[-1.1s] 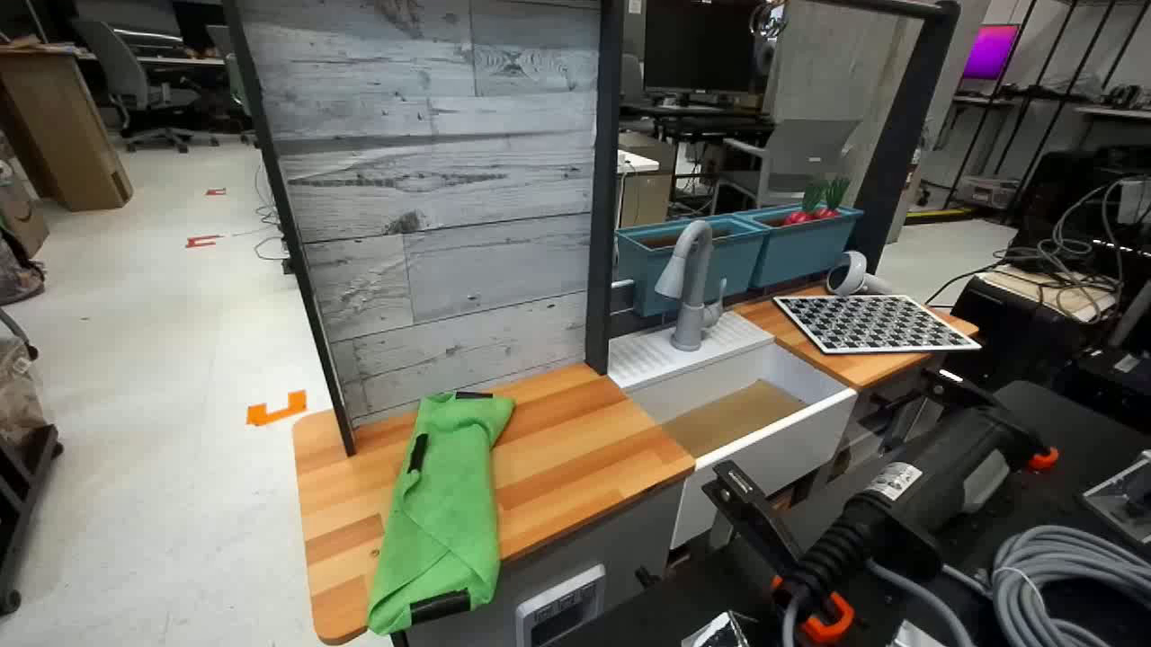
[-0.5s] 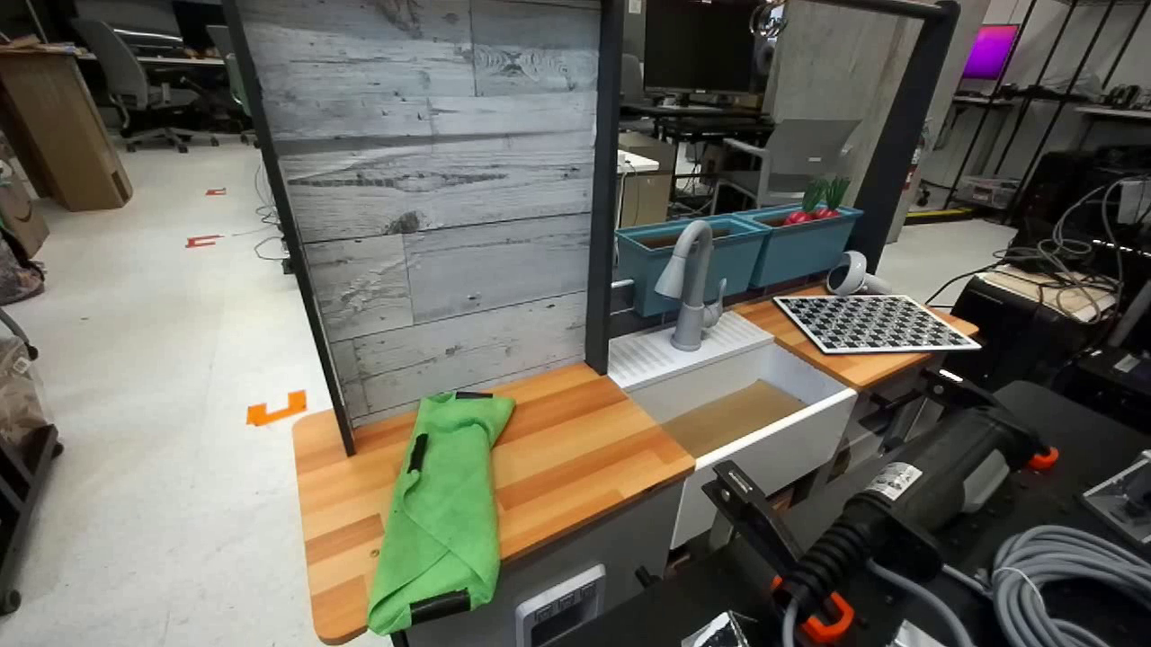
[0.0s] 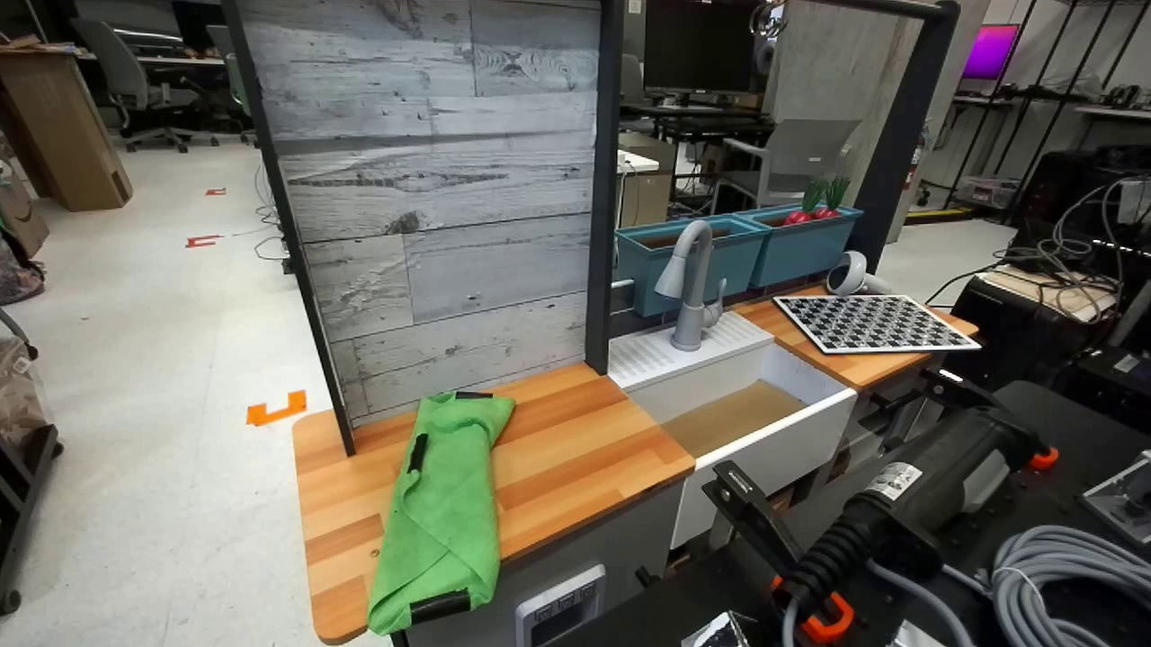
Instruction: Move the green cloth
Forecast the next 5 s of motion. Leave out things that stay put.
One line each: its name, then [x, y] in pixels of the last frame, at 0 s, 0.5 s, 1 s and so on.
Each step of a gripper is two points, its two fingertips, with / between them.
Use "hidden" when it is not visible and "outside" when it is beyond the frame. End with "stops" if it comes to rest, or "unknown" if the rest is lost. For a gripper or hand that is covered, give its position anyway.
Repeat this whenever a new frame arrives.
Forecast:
green cloth: [441, 514] [441, 514] [441, 514] [441, 514] [441, 514] [441, 514] [441, 514] [441, 516] [455, 508] [492, 483] [529, 458]
gripper: outside outside outside [660, 154]/[545, 158] [585, 355]/[484, 377] [520, 413]/[429, 439] [494, 429]/[411, 455] [494, 438]/[417, 463] [507, 446]/[434, 473] [528, 436]/[457, 462] [581, 407]/[517, 426]

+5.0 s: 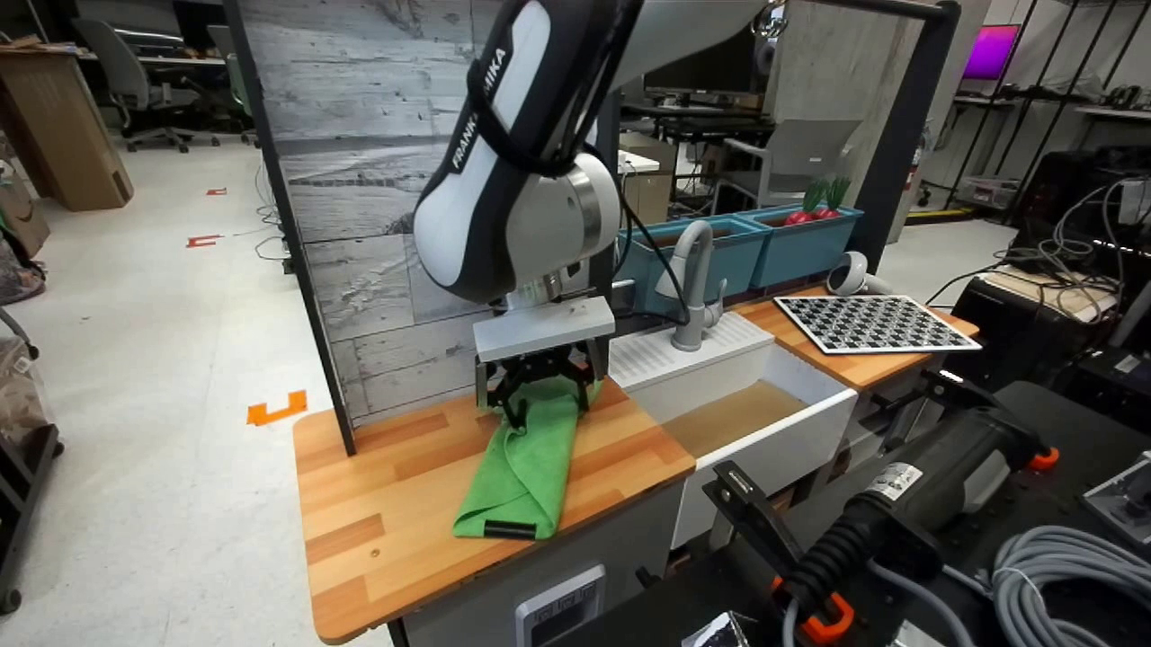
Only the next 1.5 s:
green cloth: [529, 458] [539, 457] [550, 456] [559, 455]
gripper: [581, 407]/[517, 426] [615, 408]/[552, 427] [609, 387]/[541, 405] [598, 347]/[519, 365]

